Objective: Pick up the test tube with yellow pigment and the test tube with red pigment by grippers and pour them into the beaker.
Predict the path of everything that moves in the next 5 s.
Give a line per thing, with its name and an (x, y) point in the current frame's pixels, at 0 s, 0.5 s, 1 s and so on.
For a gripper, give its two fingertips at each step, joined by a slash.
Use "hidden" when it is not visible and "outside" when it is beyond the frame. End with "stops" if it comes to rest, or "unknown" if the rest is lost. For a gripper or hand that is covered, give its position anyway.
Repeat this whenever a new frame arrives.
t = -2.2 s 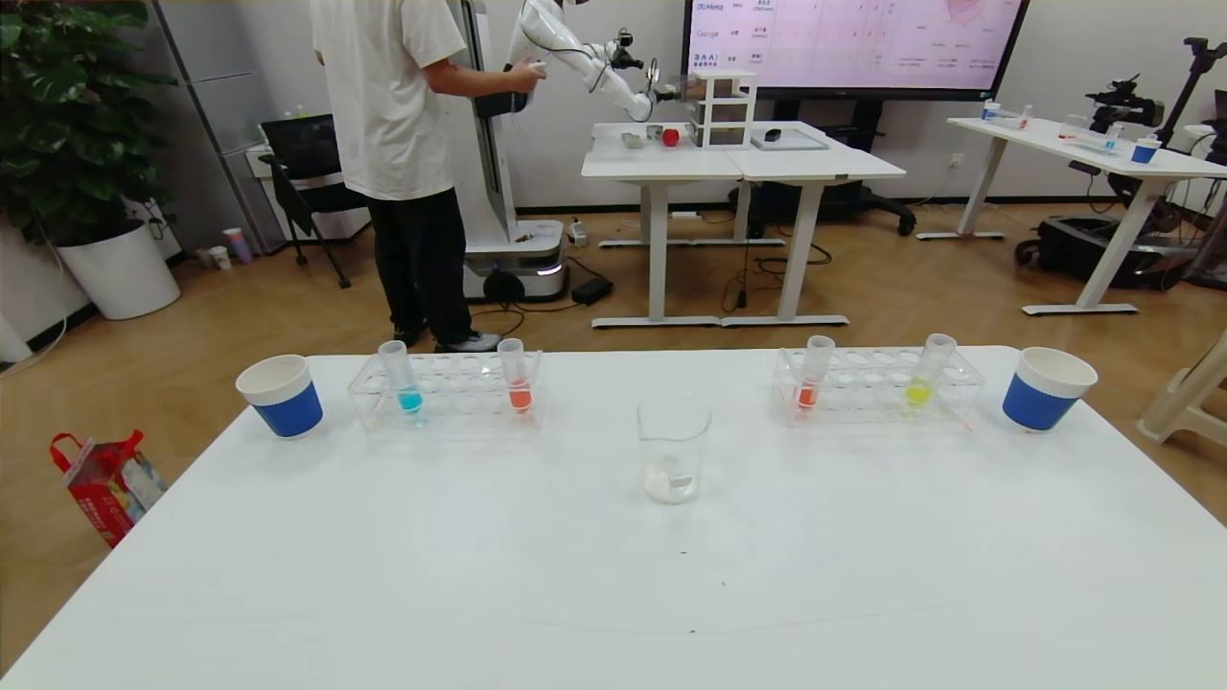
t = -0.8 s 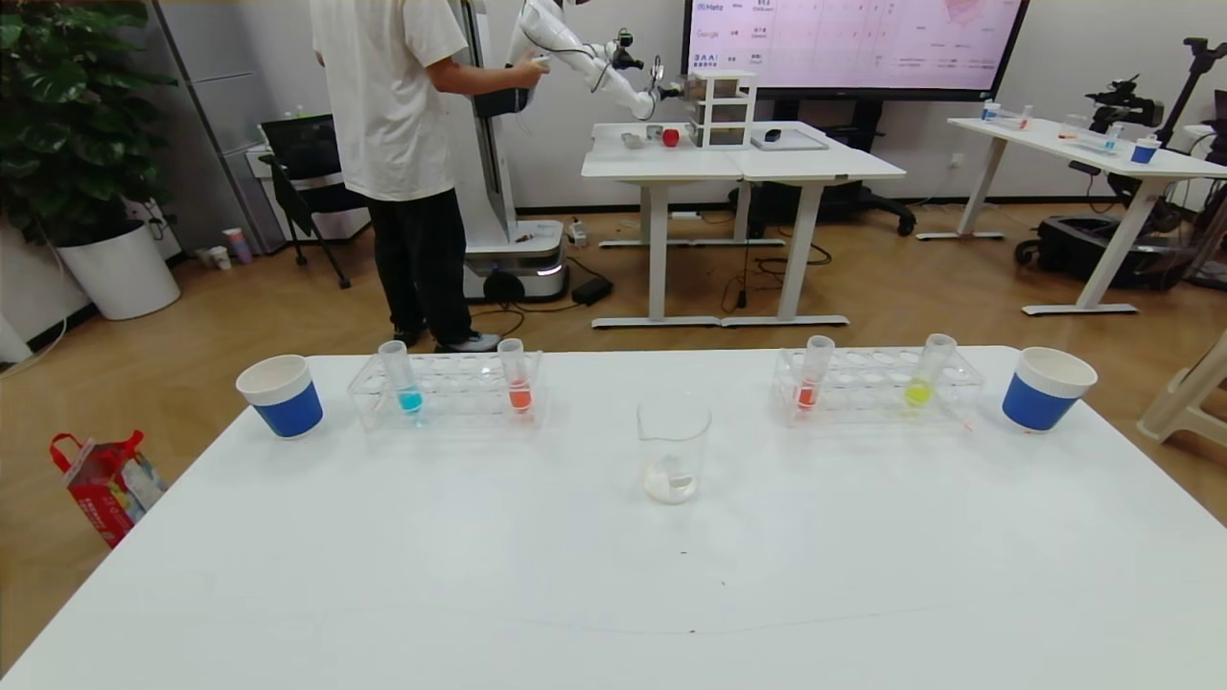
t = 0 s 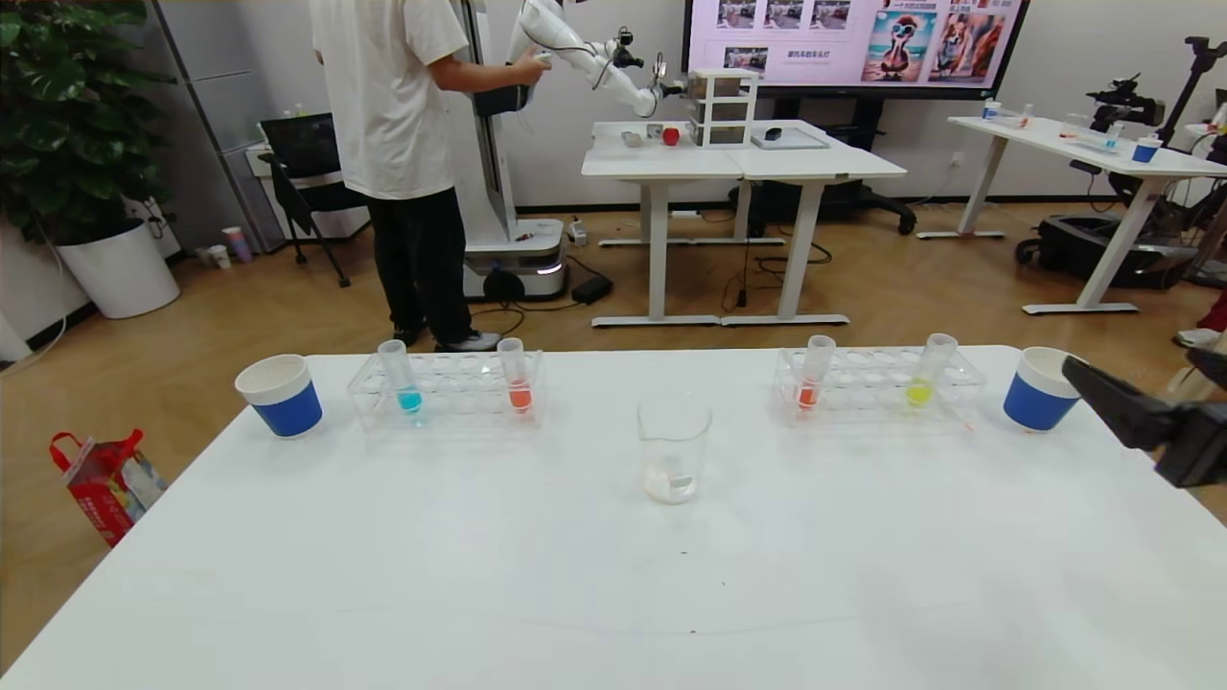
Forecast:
test tube with yellow pigment: (928, 376) (928, 376) (928, 376) (928, 376) (928, 376) (932, 370) (911, 345) (877, 309) (844, 274) (750, 295) (724, 321)
robot's right gripper: (1080, 352)/(1198, 349) (957, 337)/(1047, 336) (909, 353)/(985, 350) (889, 335)/(958, 334) (889, 331)/(954, 330) (918, 324)/(938, 324) (931, 295)/(952, 295) (947, 249)/(969, 248) (815, 227)/(835, 218) (695, 271)/(710, 249) (675, 310)/(685, 285)

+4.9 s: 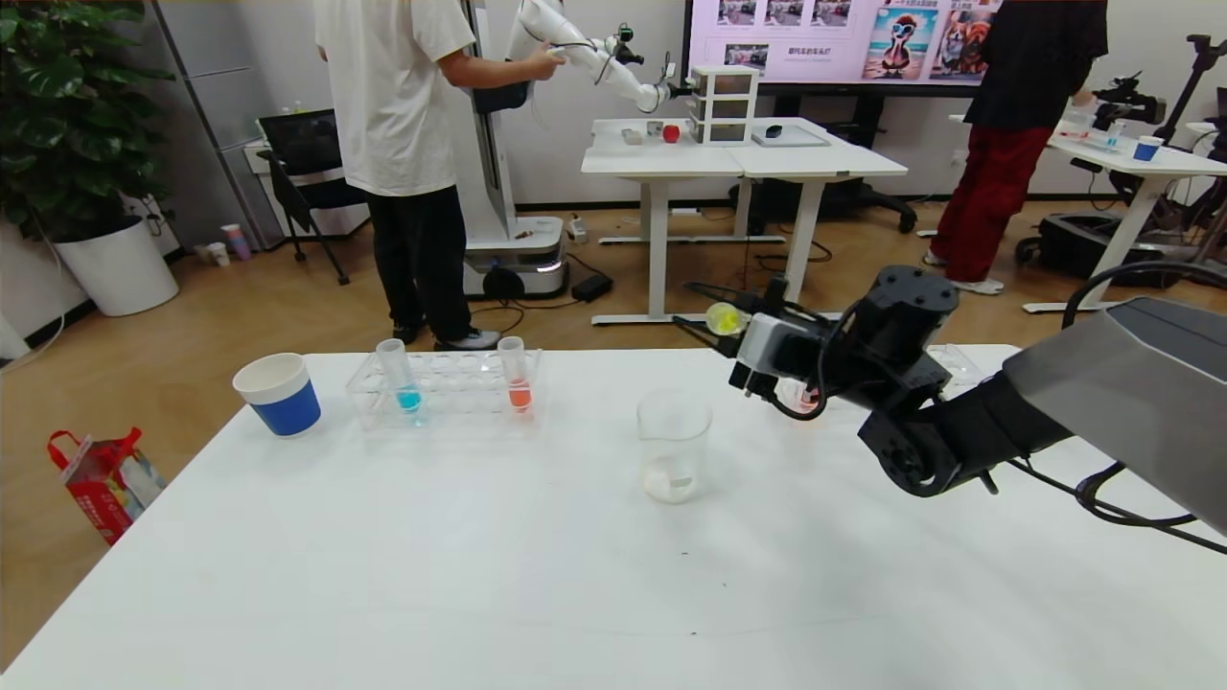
test tube with yellow pigment: (727, 318) (709, 340) (699, 344) (698, 341) (694, 337) (693, 331) (695, 321) (722, 300) (765, 274) (798, 314) (912, 319)
robot's right gripper: (676, 305)/(687, 280) (656, 338)/(662, 313) (646, 352)/(650, 329) (645, 345)/(648, 323) (644, 342)/(646, 323) (642, 344)/(641, 328) (643, 334)/(641, 318) (654, 302)/(657, 277) (709, 246)/(726, 219) (758, 258)/(781, 249) (851, 274)/(873, 269)

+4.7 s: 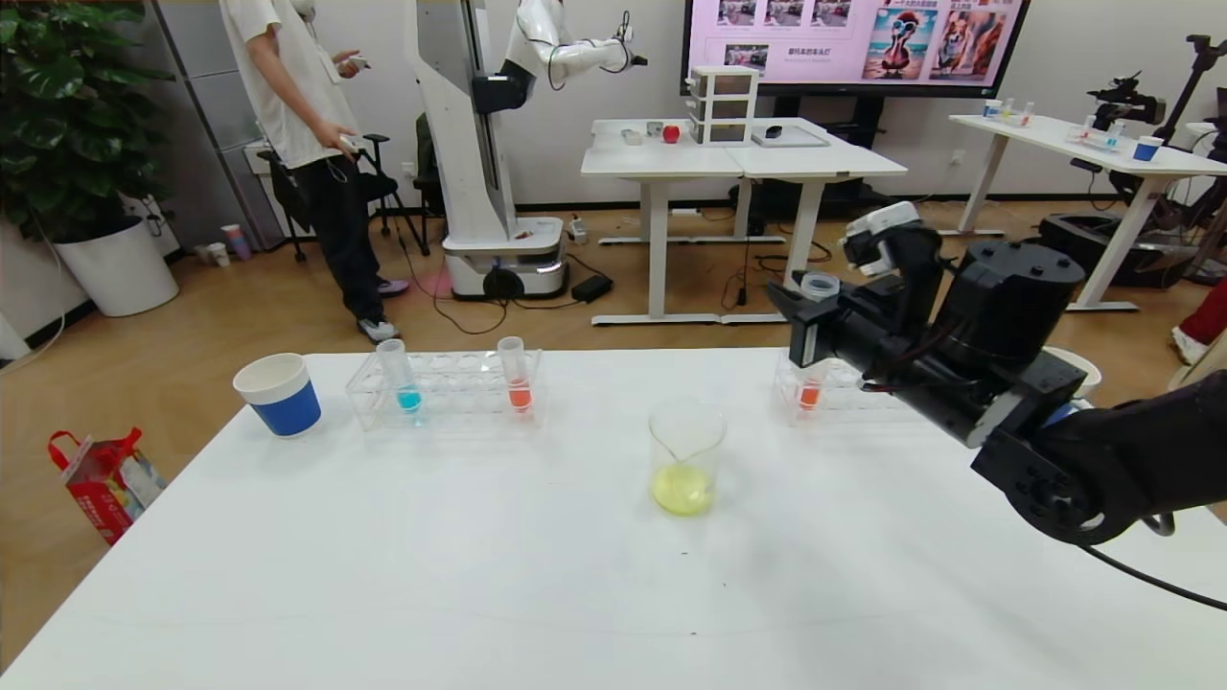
test tube with yellow pigment: (811, 326) (962, 315) (1079, 301) (1113, 312) (1089, 343) (1057, 369) (1041, 378) stops
robot's right gripper: (773, 274)/(796, 267) (913, 264)/(936, 260) (1072, 247)/(1097, 246) (1086, 263)/(1111, 264) (1067, 295)/(1091, 295) (1041, 311)/(1087, 313) (1013, 291)/(1093, 292) (924, 241)/(1005, 236) (957, 180)/(1055, 172) outside outside

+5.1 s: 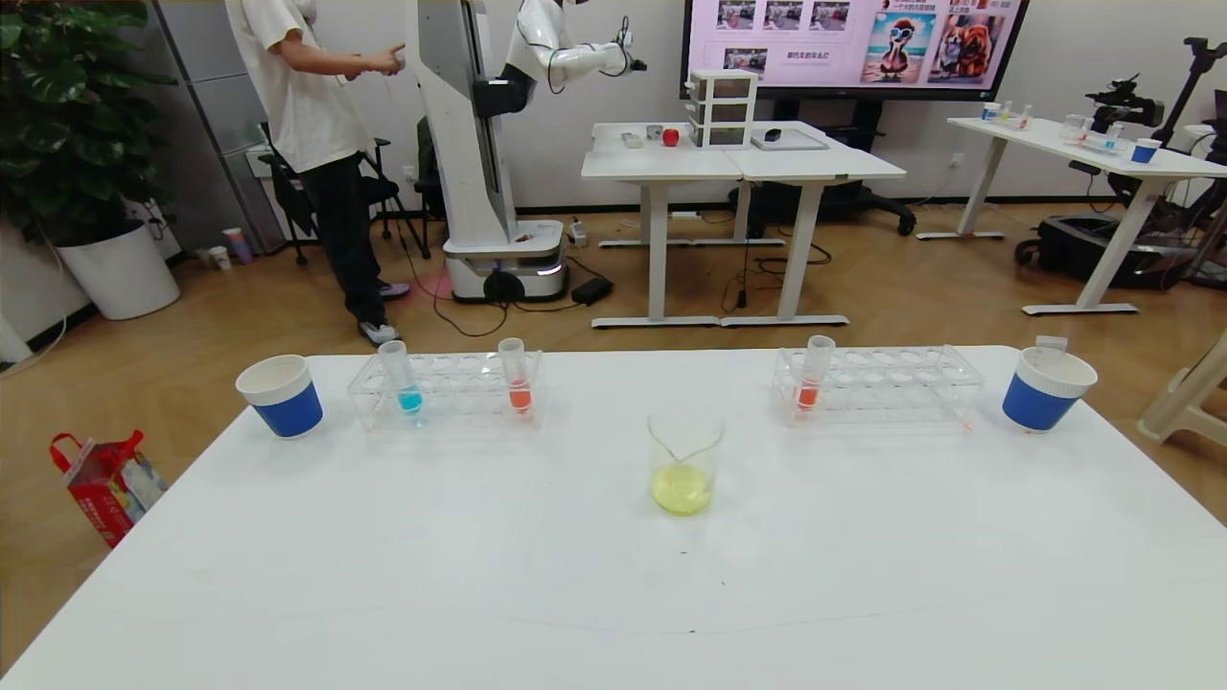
robot's left gripper: outside outside outside outside outside/(125, 494) (252, 346)/(367, 351) (430, 378)/(523, 384) (477, 364)/(560, 367) (494, 347)/(569, 348) (492, 346)/(564, 346) (519, 345)/(540, 345)
robot's right gripper: outside (822, 341)/outside outside outside stops

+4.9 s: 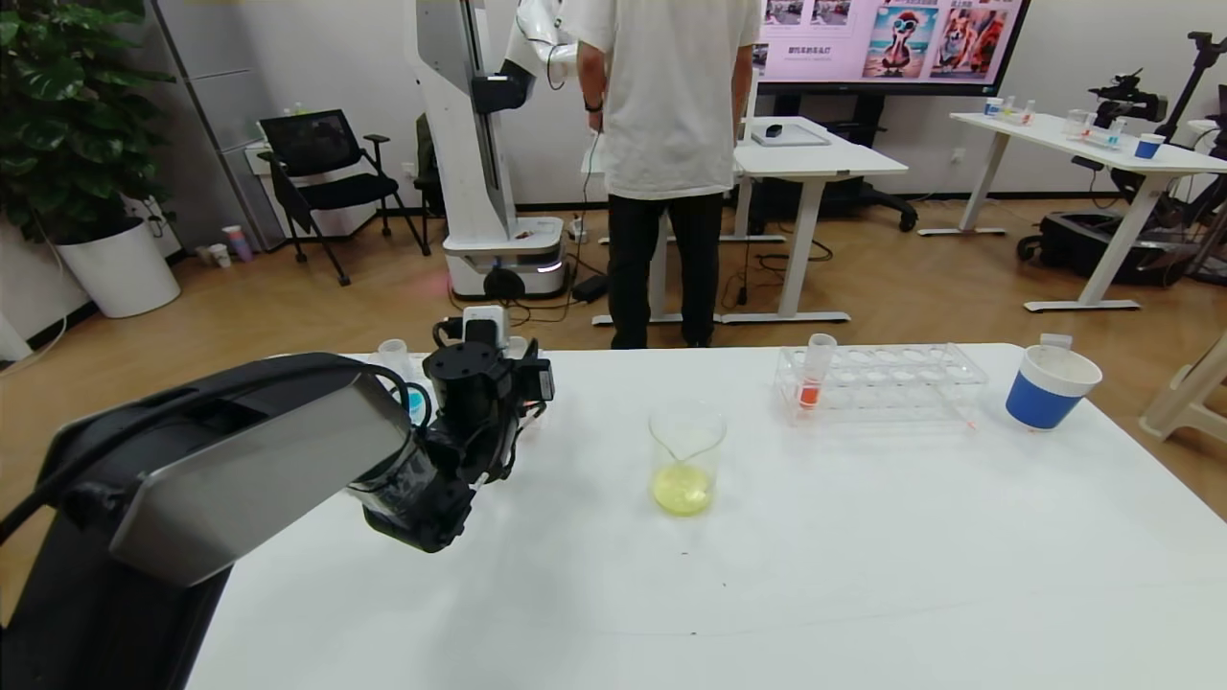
test tube with red pigment: (518, 380) (531, 353) (545, 326) (569, 307) (623, 319) (642, 329) (649, 335) (657, 341) stops
robot's left gripper: (518, 345)/(541, 345) (519, 330)/(540, 330) (510, 278)/(533, 278) (579, 267)/(602, 274) (656, 282)/(674, 305) (685, 311)/(697, 339) (698, 332)/(702, 359) (701, 335)/(702, 361) (703, 342)/(702, 365) stops

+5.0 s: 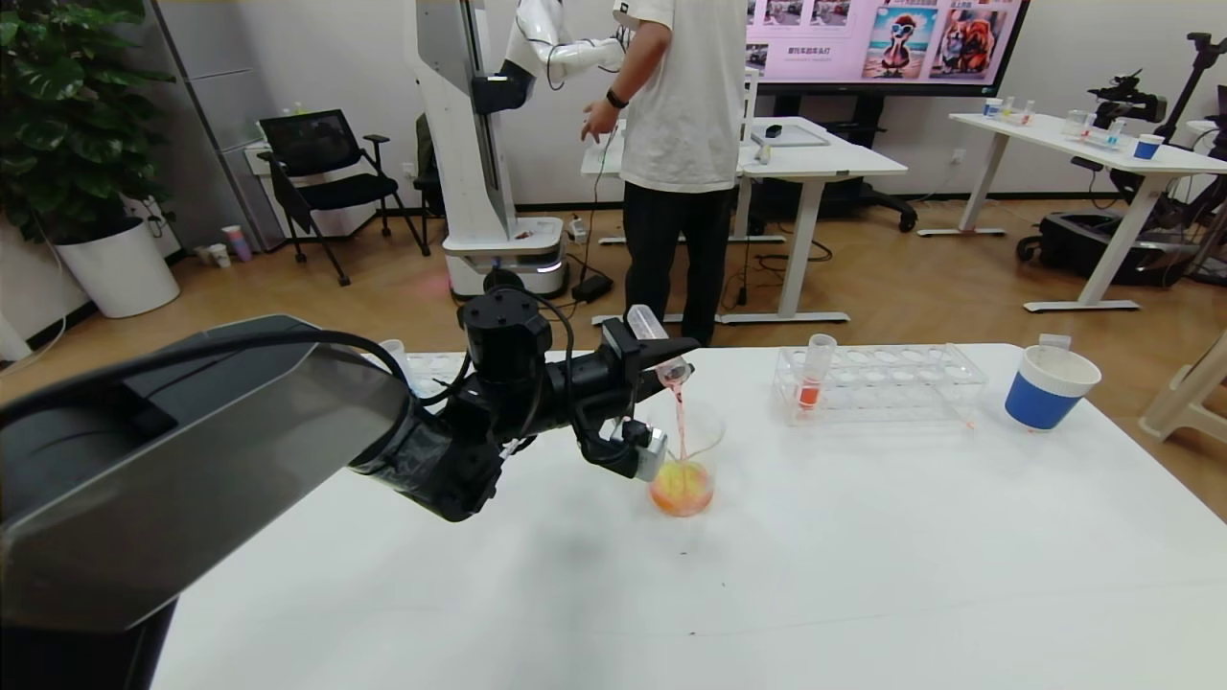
test tube with red pigment: (660, 345) (656, 341) (649, 335) (581, 303) (543, 298) (385, 282) (250, 282) (240, 320) (269, 360) (277, 380) (280, 387)
robot's left gripper: (702, 348)/(698, 368) (698, 344)/(693, 362) (695, 330)/(694, 353) (616, 267)/(634, 285) (555, 281)/(579, 283) (403, 236)/(428, 235) (208, 251)/(234, 247) (231, 289)/(255, 285) (258, 328)/(280, 324) (238, 338)/(301, 326) (265, 300)/(344, 287)

